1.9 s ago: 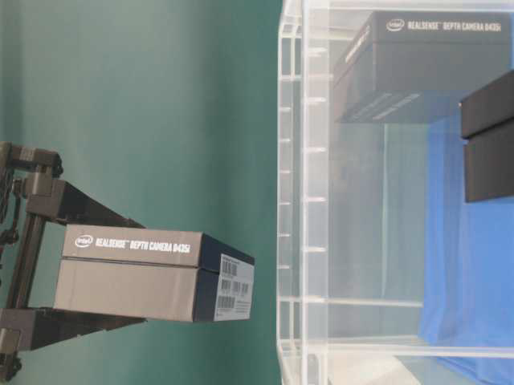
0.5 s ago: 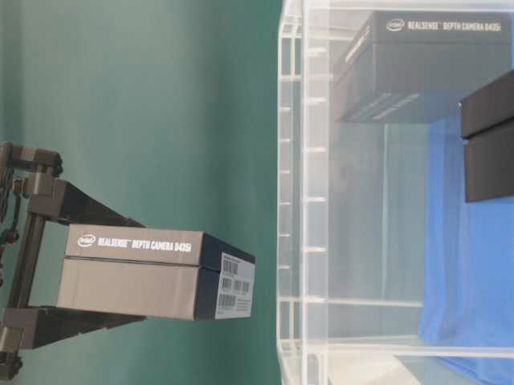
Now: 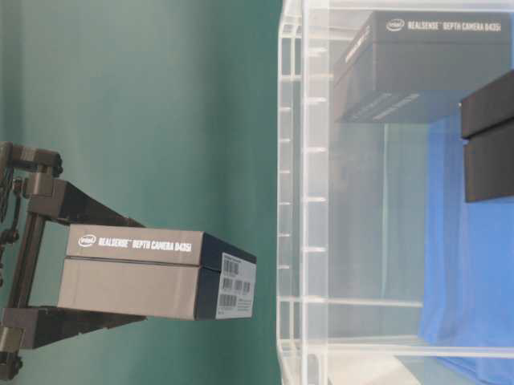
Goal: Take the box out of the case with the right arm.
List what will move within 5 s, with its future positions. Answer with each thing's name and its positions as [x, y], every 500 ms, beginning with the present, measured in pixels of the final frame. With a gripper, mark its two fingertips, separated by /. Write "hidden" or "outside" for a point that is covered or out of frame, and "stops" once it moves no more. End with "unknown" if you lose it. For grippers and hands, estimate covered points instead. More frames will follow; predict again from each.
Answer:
black RealSense camera box: [158, 274] [159, 274] [156, 281] [132, 288] [109, 295] [114, 305] [210, 344] [420, 367] [506, 354] stops
robot's right gripper: [131, 311]/[145, 236] [131, 311]/[145, 236] [126, 317]/[142, 240] [76, 329]/[97, 225] [31, 345]/[64, 212] [29, 348]/[63, 215] outside/[195, 250] outside/[402, 289] outside outside outside

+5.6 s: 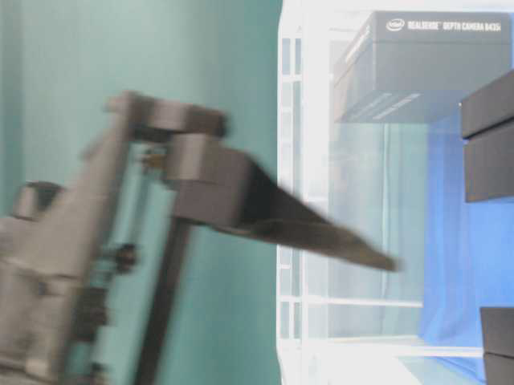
robot's right gripper: outside/[368, 252] outside/[315, 239] [238, 213]/[254, 44] outside outside outside outside outside outside outside [218, 126]/[225, 35]

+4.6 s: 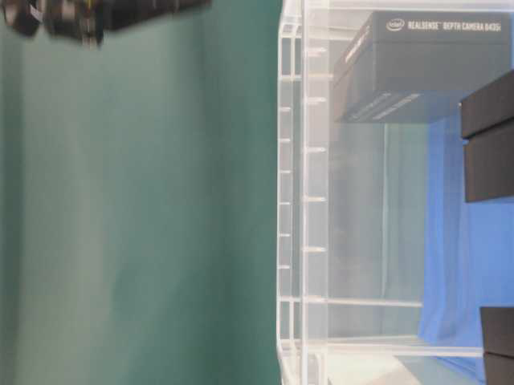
robot's right gripper: [208, 13]/outside [221, 125]/[226, 33] [223, 123]/[228, 30] [223, 123]/[228, 29] [225, 123]/[230, 30] [233, 124]/[237, 31] [271, 118]/[273, 24] [327, 126]/[332, 34] [381, 135]/[386, 41] [380, 121]/[384, 53] [376, 124]/[380, 56]

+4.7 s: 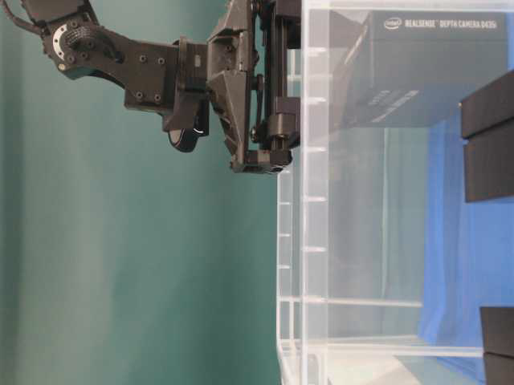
black RealSense camera box: [419, 70] [417, 80] [271, 62] [185, 58] [160, 54] [157, 54] [157, 54] [157, 54] [154, 43] [147, 22] [148, 4]
robot's right gripper: [380, 120]/[383, 52] [364, 122]/[367, 54] [228, 102]/[229, 33] [148, 99]/[150, 28] [128, 93]/[130, 22] [128, 94]/[130, 23] [128, 94]/[130, 23] [128, 93]/[130, 23] [126, 84]/[126, 11] [107, 54]/outside outside

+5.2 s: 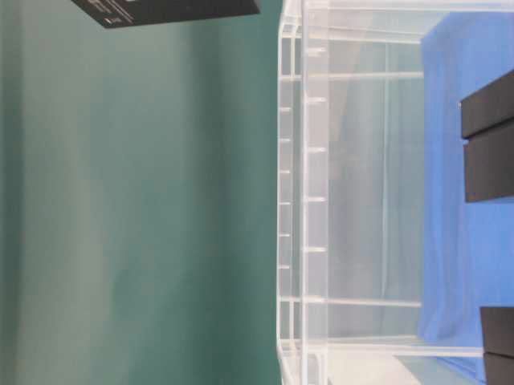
black RealSense camera box: [153, 0] [278, 0] [404, 0] [483, 0] [495, 1] [500, 0] stops

